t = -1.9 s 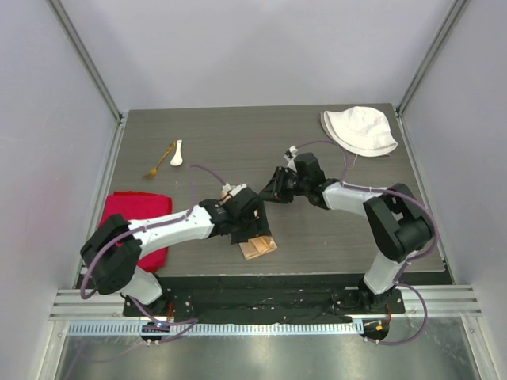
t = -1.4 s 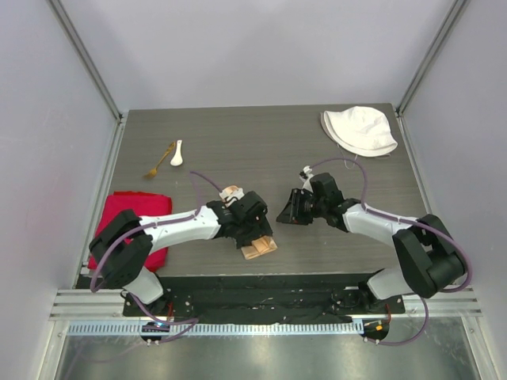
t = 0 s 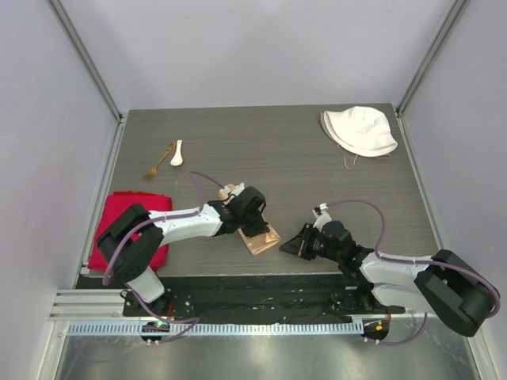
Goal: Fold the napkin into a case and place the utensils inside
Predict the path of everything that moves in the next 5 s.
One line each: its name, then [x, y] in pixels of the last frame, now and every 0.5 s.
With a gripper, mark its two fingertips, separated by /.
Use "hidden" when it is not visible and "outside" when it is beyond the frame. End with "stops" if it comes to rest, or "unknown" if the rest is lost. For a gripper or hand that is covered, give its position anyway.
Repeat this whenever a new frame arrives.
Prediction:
robot's left gripper: [268, 229]/[268, 229] [266, 227]/[266, 227] [266, 224]/[266, 224] [265, 222]/[265, 222] [266, 221]/[266, 221] [265, 227]/[265, 227] [262, 237]/[262, 237] [266, 241]/[266, 241] [266, 243]/[266, 243] [263, 244]/[268, 242] [244, 236]/[252, 232]
robot's right gripper: [281, 248]/[281, 248] [271, 244]/[271, 244] [266, 239]/[266, 239] [266, 239]/[266, 239] [263, 236]/[263, 236] [269, 233]/[269, 233] [271, 232]/[271, 232] [274, 234]/[278, 235] [271, 233]/[272, 233] [271, 247]/[272, 247] [270, 249]/[270, 249]

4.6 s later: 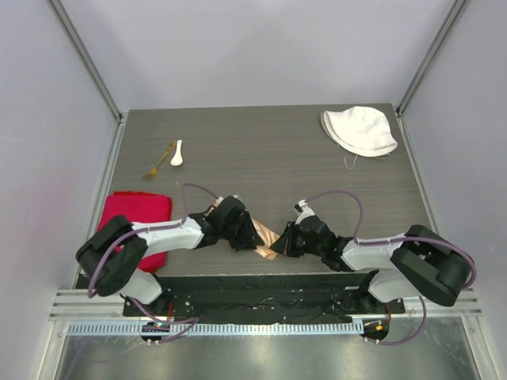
peach satin napkin: [246, 230] [248, 230] [249, 227] [250, 224] [251, 220] [252, 221] stops
robot's left gripper: [256, 246]/[263, 242] [244, 238]/[249, 235] [240, 242]/[245, 240] [231, 237]/[234, 235] [240, 227]/[241, 226] [244, 226]/[244, 225] [252, 239]/[252, 239] [259, 239]/[259, 239] stops
robot's right gripper: [271, 248]/[272, 248] [270, 250]/[270, 250] [262, 240]/[270, 236] [261, 257]/[268, 249] [263, 251]/[270, 243] [262, 239]/[270, 231] [266, 241]/[275, 232] [270, 244]/[275, 238] [271, 241]/[271, 241] [265, 244]/[266, 243] [267, 239]/[271, 235]

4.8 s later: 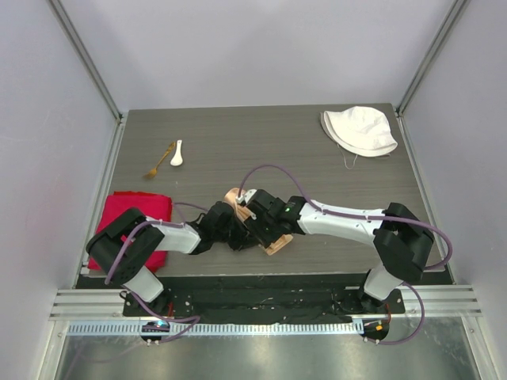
robot's left gripper: [260, 241]/[260, 241] [260, 241]/[260, 241] [260, 241]/[260, 241] [260, 241]/[260, 241] [260, 242]/[260, 242] [240, 242]/[240, 242] [236, 207]/[236, 207] [236, 207]/[236, 207] [233, 205]/[233, 205] [232, 203]/[233, 203] [220, 194]/[226, 190]
robot's right gripper: [262, 243]/[270, 234] [272, 237]/[276, 233] [277, 236]/[277, 236] [267, 240]/[267, 240] [261, 249]/[261, 249] [257, 247]/[257, 247] [256, 247]/[257, 246] [255, 248]/[260, 244] [252, 226]/[258, 223] [256, 227]/[263, 224] [250, 228]/[257, 225]

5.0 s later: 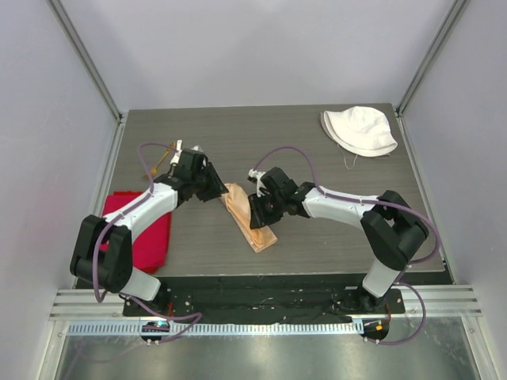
robot's right gripper: [251, 228]/[258, 225] [246, 224]/[254, 221] [240, 191]/[244, 191] [237, 193]/[237, 193] [236, 196]/[236, 196] [232, 200]/[232, 200] [224, 196]/[224, 196] [230, 192]/[230, 192] [236, 195]/[236, 195] [224, 197]/[224, 197] [236, 203]/[237, 204]

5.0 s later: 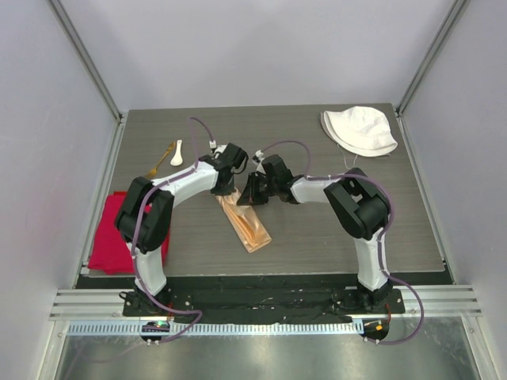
peach satin napkin: [244, 220] [243, 220] [245, 217] [245, 218] [246, 217] [246, 218] [241, 222] [253, 221] [261, 218] stops
robot's left gripper: [221, 193]/[222, 193] [224, 189]/[231, 188] [217, 193]/[225, 191] [187, 187]/[195, 182] [189, 195]/[198, 191] [190, 196]/[199, 192] [195, 196]/[204, 192] [205, 198]/[214, 195] [230, 202]/[234, 201] [224, 191]/[230, 189] [211, 187]/[218, 184]
robot's right gripper: [237, 204]/[238, 204] [244, 217]/[245, 218] [240, 220]/[249, 219] [228, 224]/[243, 210] [236, 223]/[244, 215] [239, 219]/[239, 218] [236, 218]/[236, 218] [253, 218]/[253, 218] [271, 180]/[289, 183] [254, 244]/[271, 241] [270, 246]/[271, 246]

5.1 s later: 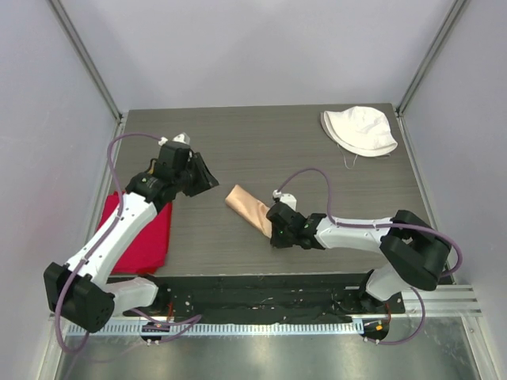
peach satin napkin: [259, 217] [254, 185] [253, 176] stops
white spoon: hidden hidden [177, 154] [176, 155] [177, 155] [188, 153] [225, 155] [233, 162] [244, 181] [258, 221] [262, 233]
robot's left gripper: [210, 185]/[217, 182] [202, 160]/[209, 155] [181, 142]/[188, 139] [169, 165]/[178, 161] [173, 167]/[178, 163] [186, 161]/[186, 161] [225, 169]/[225, 169] [235, 175]/[235, 175] [225, 180]/[240, 174] [228, 200]/[242, 203] [247, 231]/[256, 236]
robot's right gripper: [273, 241]/[274, 241] [283, 181]/[287, 181] [273, 173]/[296, 175] [279, 182]/[299, 182] [278, 185]/[298, 184] [274, 185]/[292, 185] [238, 175]/[254, 177] [240, 174]/[242, 175] [255, 185]/[256, 185] [274, 228]/[274, 227] [276, 231]/[276, 230]

